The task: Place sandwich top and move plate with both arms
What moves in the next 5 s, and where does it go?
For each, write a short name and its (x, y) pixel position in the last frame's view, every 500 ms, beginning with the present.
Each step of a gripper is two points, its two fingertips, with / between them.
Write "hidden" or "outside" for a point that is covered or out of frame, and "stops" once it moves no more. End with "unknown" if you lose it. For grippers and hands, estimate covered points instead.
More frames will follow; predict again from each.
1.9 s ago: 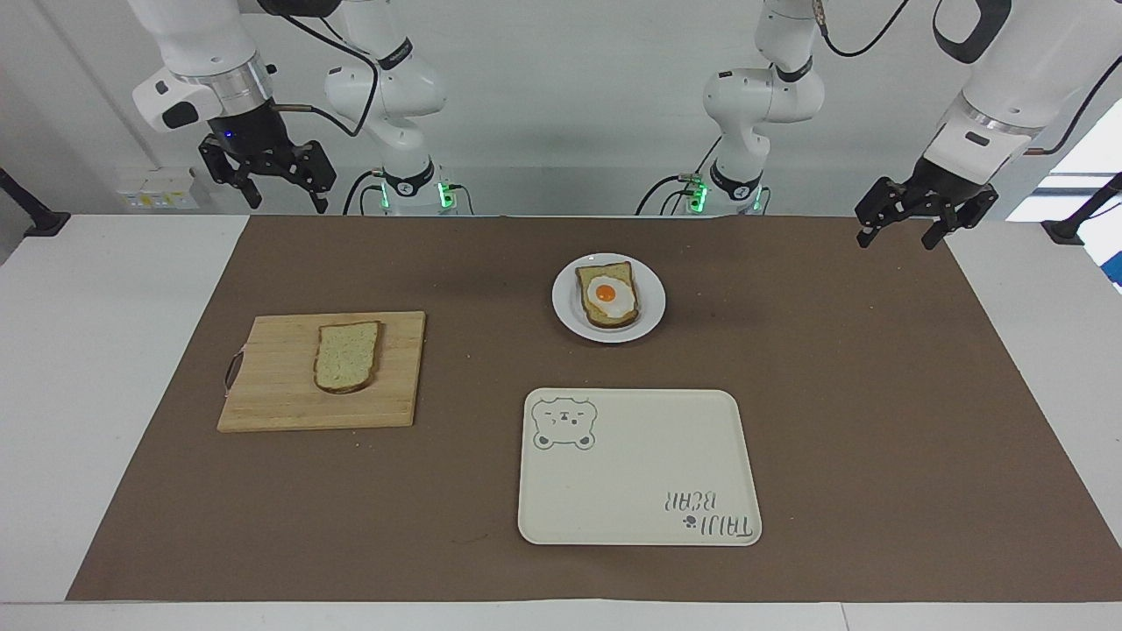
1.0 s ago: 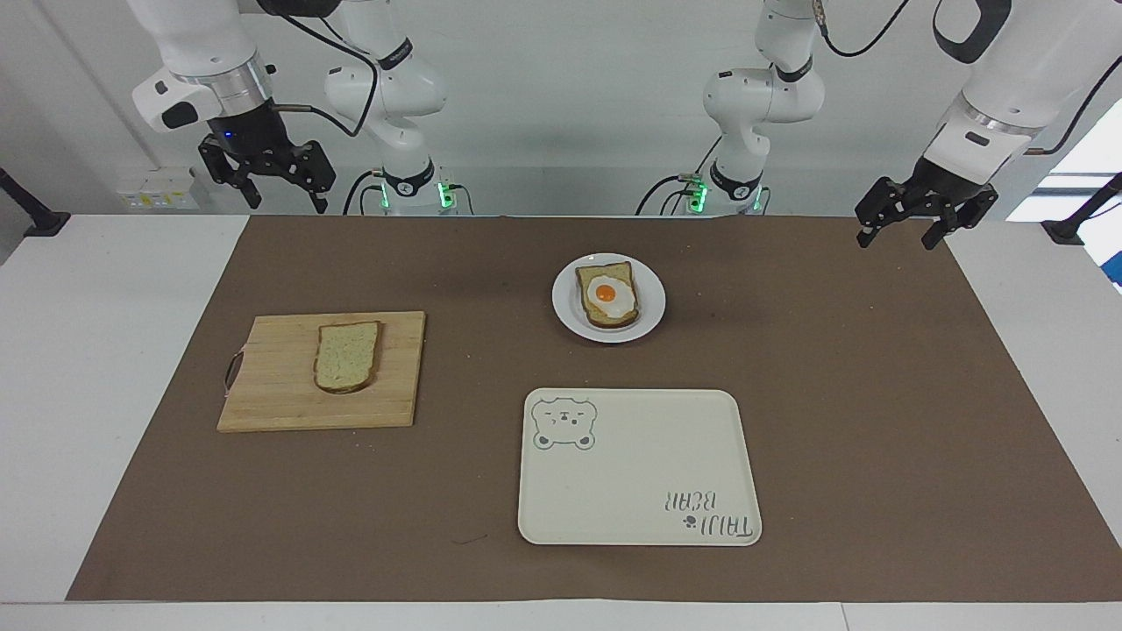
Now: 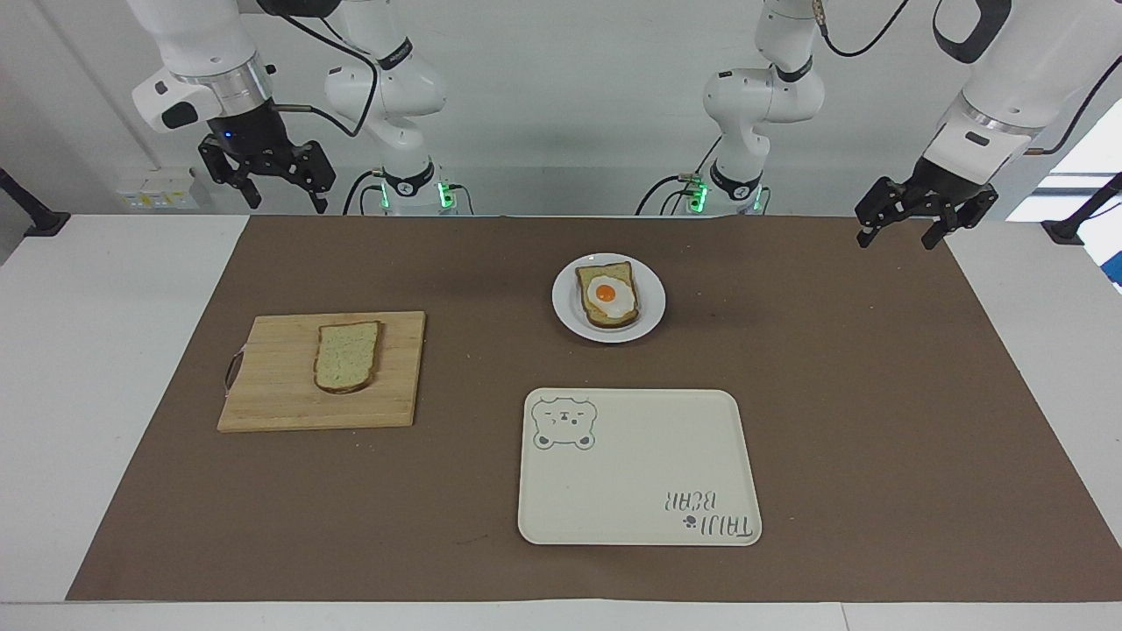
robot's right gripper: (258, 204)/(320, 209) (258, 204)/(320, 209) (258, 204)/(320, 209) (258, 204)/(320, 209) (258, 204)/(320, 209) (258, 204)/(320, 209) (256, 209)/(318, 212) (256, 258)/(319, 254) (255, 326)/(315, 317) (282, 367)/(334, 356) (295, 380)/(343, 368)

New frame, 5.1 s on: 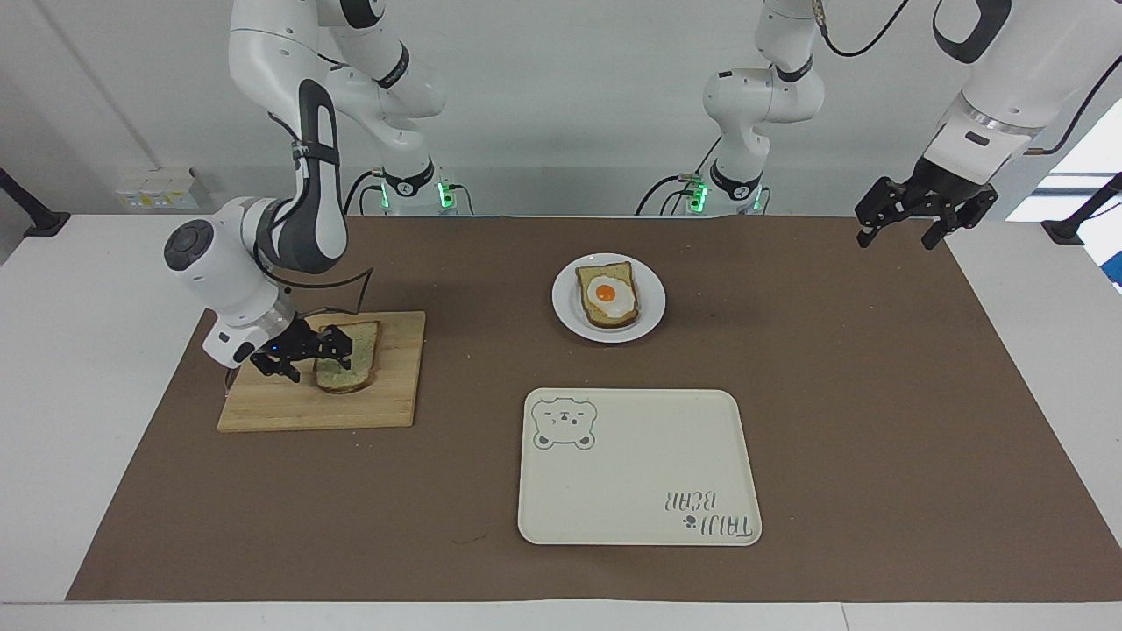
plain bread slice: (347, 356) (347, 356) (349, 356) (349, 356) (351, 361) (355, 357) (378, 337) (442, 318) (501, 302) (549, 284) (587, 272)
robot's right gripper: (298, 378)/(345, 366) (303, 374)/(347, 363) (322, 372)/(332, 370) (325, 372)/(330, 371) (324, 373)/(329, 372) (325, 357)/(330, 356) (356, 335)/(361, 334) (419, 327)/(425, 326) (483, 308)/(488, 307) (533, 289)/(538, 288) (571, 279)/(576, 277)

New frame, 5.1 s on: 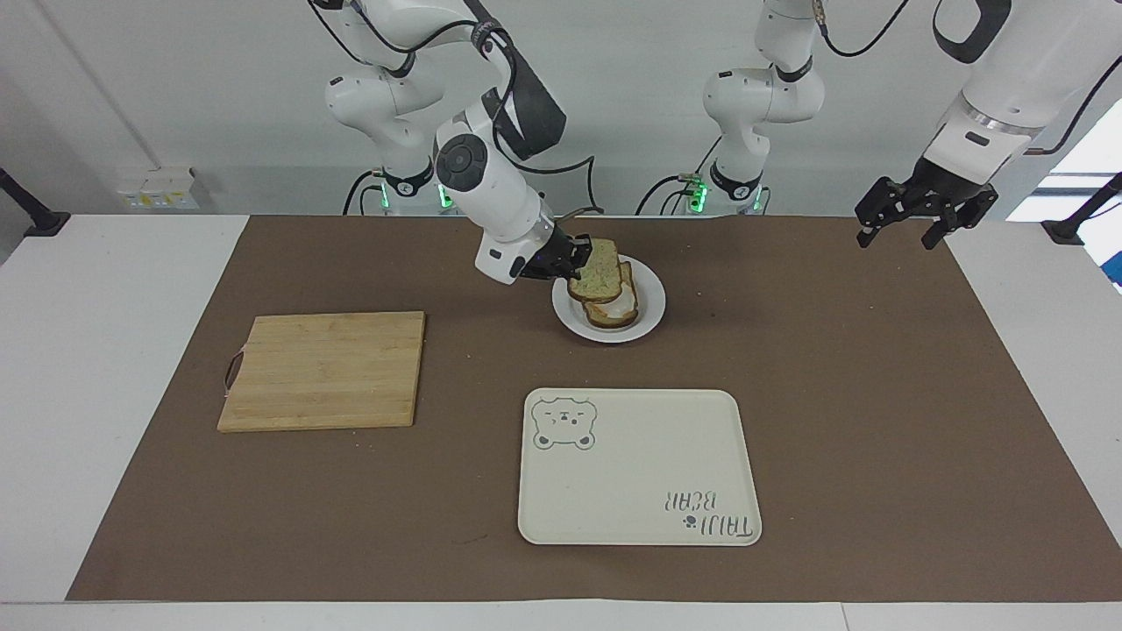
plain bread slice: (594, 270) (609, 274) (615, 291) stops
robot's left gripper: (866, 243)/(926, 245) (866, 243)/(926, 245) (866, 243)/(926, 245) (866, 243)/(926, 245) (866, 243)/(926, 245) (867, 243)/(926, 245) (869, 243)/(929, 245) (860, 246)/(920, 247) (846, 276)/(905, 276) (793, 295)/(847, 298) (724, 282)/(774, 292)
robot's right gripper: (576, 279)/(581, 277) (603, 295)/(608, 294) (595, 301)/(599, 300) (590, 307)/(598, 304) (570, 318)/(610, 306) (516, 339)/(563, 327) (466, 342)/(517, 333) (445, 346)/(498, 338) (402, 311)/(459, 304) (361, 266)/(421, 261) (348, 250)/(407, 247)

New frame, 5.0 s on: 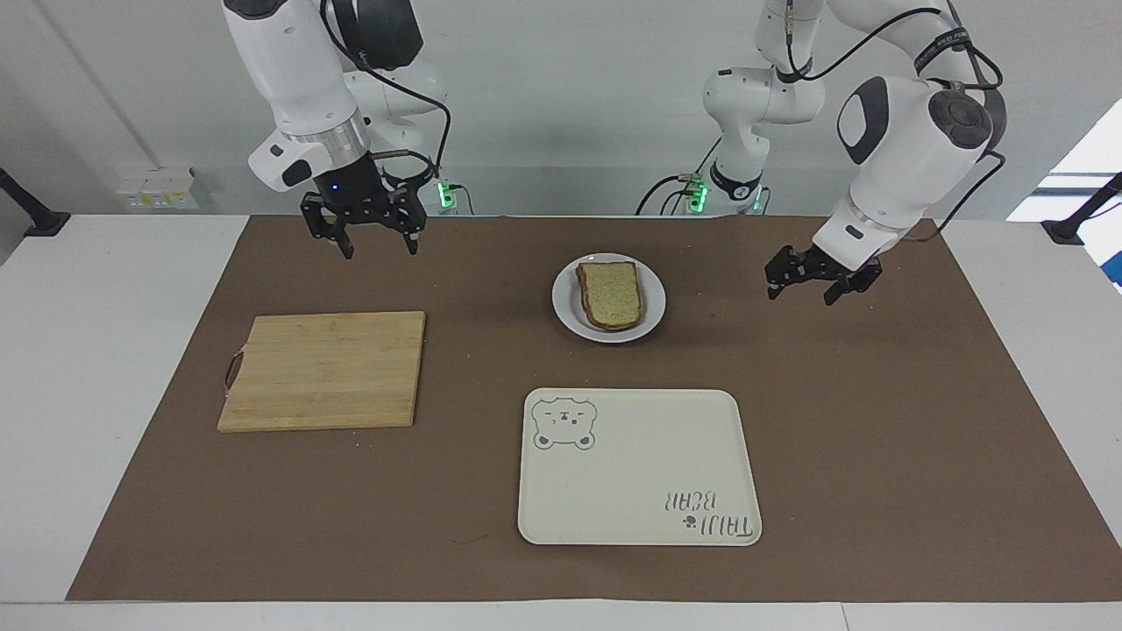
robot's left gripper: (719, 280)/(769, 291) (684, 283)/(728, 297) (661, 290)/(697, 306) (647, 286)/(678, 302) (645, 283)/(673, 300) (644, 286)/(663, 297) (643, 289)/(657, 296) (642, 291)/(652, 298) (646, 290)/(648, 292) (652, 288)/(653, 289) (660, 293)/(661, 294)
robot's right gripper: (346, 249)/(405, 246) (317, 225)/(378, 223) (277, 189)/(341, 188) (254, 188)/(317, 189) (242, 191)/(304, 193) (239, 196)/(303, 198) stops

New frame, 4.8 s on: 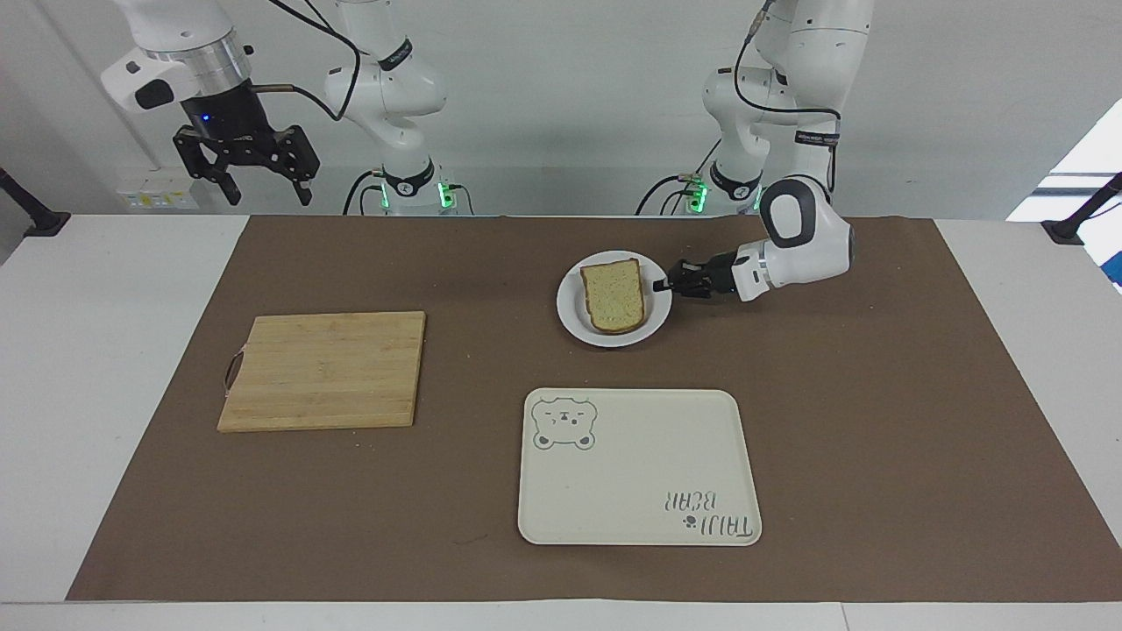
plain bread slice: (614, 294) (617, 296) (630, 305) (648, 330) (659, 358) (661, 383) (640, 413) (635, 434) (635, 440) stops
white round plate: (614, 298) (617, 300) (630, 310) (648, 335) (659, 363) (659, 388) (640, 416) (635, 437) (635, 444) stops
bread slice with fried egg: (614, 300) (617, 302) (628, 310) (646, 335) (656, 363) (657, 388) (640, 416) (635, 437) (635, 444) stops
robot's left gripper: (658, 291)/(659, 292) (664, 295)/(665, 297) (687, 314)/(688, 315) (703, 339)/(704, 341) (710, 375)/(710, 377) (702, 400)/(702, 401) (688, 405)/(689, 406) (682, 426)/(683, 427) (681, 430)/(686, 434) (697, 427)/(717, 444) (735, 420)/(770, 443)

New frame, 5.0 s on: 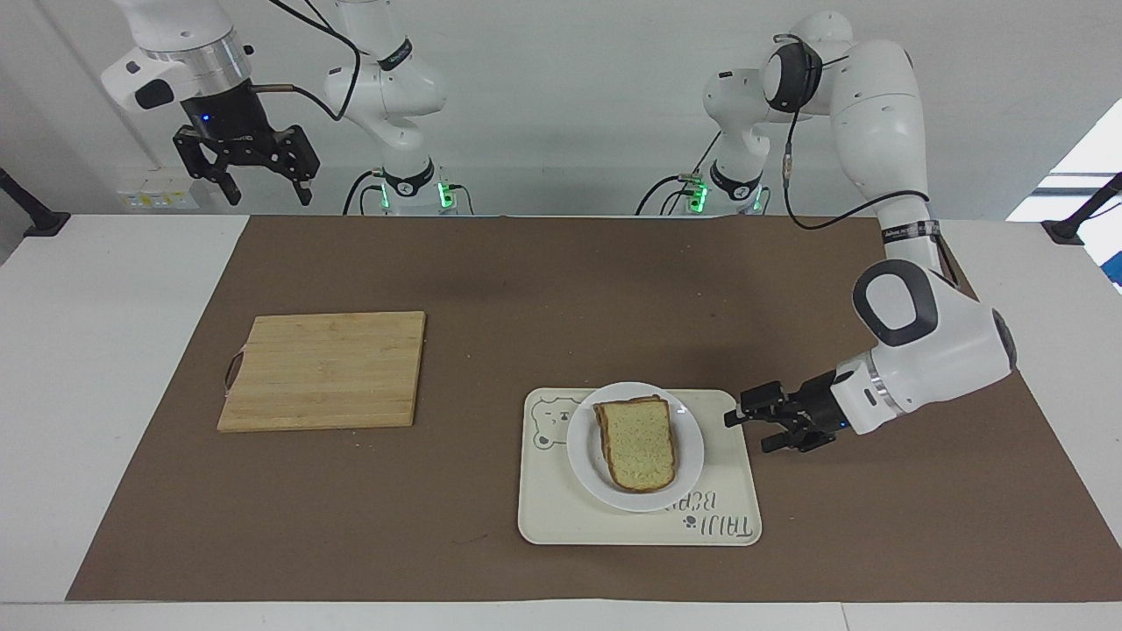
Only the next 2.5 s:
robot's left gripper: (730, 421)/(764, 445) (808, 400)/(863, 421) (876, 345)/(944, 356) (870, 265)/(931, 269) (855, 251)/(913, 254) (856, 225)/(915, 227)

